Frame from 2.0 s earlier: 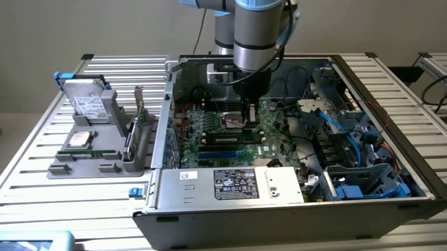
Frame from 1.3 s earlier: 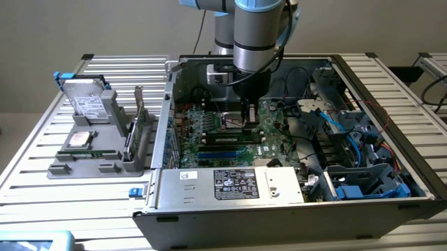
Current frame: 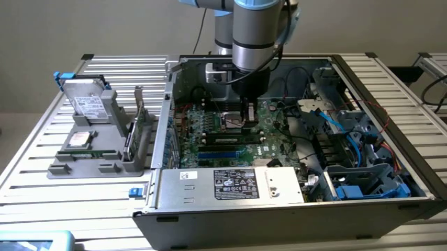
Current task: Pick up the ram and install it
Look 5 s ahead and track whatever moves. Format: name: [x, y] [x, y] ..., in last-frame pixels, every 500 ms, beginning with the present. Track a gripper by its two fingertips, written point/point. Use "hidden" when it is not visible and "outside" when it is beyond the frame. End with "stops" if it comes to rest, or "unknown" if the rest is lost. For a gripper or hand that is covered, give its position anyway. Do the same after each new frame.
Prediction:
gripper: [245, 133]/[245, 134] [238, 133]/[238, 133] [230, 133]/[230, 133] [228, 134]/[228, 134] [227, 135]/[227, 135] [227, 136]/[227, 136] [227, 136]/[227, 136] [229, 131]/[229, 132] [234, 130]/[234, 130] [237, 130]/[237, 130] [238, 130]/[238, 130]

